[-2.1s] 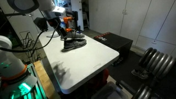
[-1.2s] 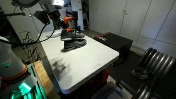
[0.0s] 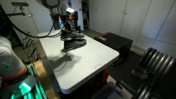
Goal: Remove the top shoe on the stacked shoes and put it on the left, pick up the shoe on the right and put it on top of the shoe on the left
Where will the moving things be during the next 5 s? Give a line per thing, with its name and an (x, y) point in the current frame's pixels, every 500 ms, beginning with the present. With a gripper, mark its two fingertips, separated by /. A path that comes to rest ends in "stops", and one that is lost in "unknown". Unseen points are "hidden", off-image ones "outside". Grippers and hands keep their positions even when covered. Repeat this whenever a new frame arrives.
gray sneaker with blue sole: (72, 35) (71, 37) (70, 38) stops
gripper: (70, 34)/(67, 30) (70, 35)/(69, 33) (71, 34)/(70, 32) (73, 33)/(70, 29) (73, 33)/(70, 29) (72, 32)/(68, 29) (66, 33)/(63, 31) (67, 36)/(64, 34) (70, 38)/(67, 36) (70, 39)/(67, 36) (70, 41)/(68, 39)

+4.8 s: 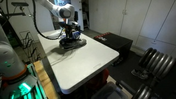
gray sneaker with black laces: (75, 45) (75, 45) (75, 45) (75, 46) (76, 49) (78, 52) stops
gripper: (70, 40)/(67, 38) (71, 42)/(69, 39) (71, 43)/(70, 42) (71, 45)/(71, 44) (71, 48)/(71, 48) (74, 49)/(74, 49) (75, 47)/(74, 45) (68, 32)/(65, 30) (64, 31)/(62, 29) (65, 35)/(63, 33) (64, 35)/(62, 34)

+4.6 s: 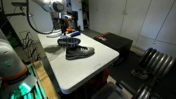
gray sneaker with blue sole: (69, 42) (69, 42) (69, 42) (68, 42) (68, 42) (67, 41) (66, 36) (67, 36) (68, 40) (68, 42) (68, 42)
gripper: (65, 35)/(63, 33) (63, 36)/(62, 35) (65, 37)/(65, 37) (67, 38)/(66, 37) (66, 40)/(66, 40) (63, 40)/(64, 40) (65, 35)/(65, 35) (66, 36)/(66, 36) (67, 39)/(67, 39) (67, 36)/(66, 36) (66, 34)/(64, 34)

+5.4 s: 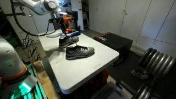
gray sneaker with black laces: (79, 53) (79, 53) (79, 53) (79, 53) (79, 53) (79, 52) (78, 51) (77, 48) (72, 38) (69, 32) (67, 30)
gripper: (66, 34)/(64, 33) (66, 42)/(65, 40) (67, 45)/(66, 42) (68, 50)/(69, 46) (72, 53)/(73, 48) (73, 54)/(73, 50) (74, 53)/(73, 51) (73, 50)/(73, 50) (70, 38)/(69, 38) (68, 34)/(68, 33) (65, 29)/(64, 29)

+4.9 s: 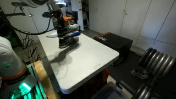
gripper: (66, 31)/(66, 30) (63, 28)/(62, 28) (65, 29)/(64, 29) (66, 31)/(65, 31) (66, 34)/(66, 33) (66, 34)/(66, 33) (66, 34)/(66, 33) (66, 34)/(66, 34) (66, 35)/(65, 34) (67, 34)/(64, 33) (68, 33)/(64, 32)

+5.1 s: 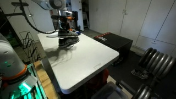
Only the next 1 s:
gripper: (68, 33)/(65, 31) (70, 27)/(66, 26) (64, 19)/(60, 17)

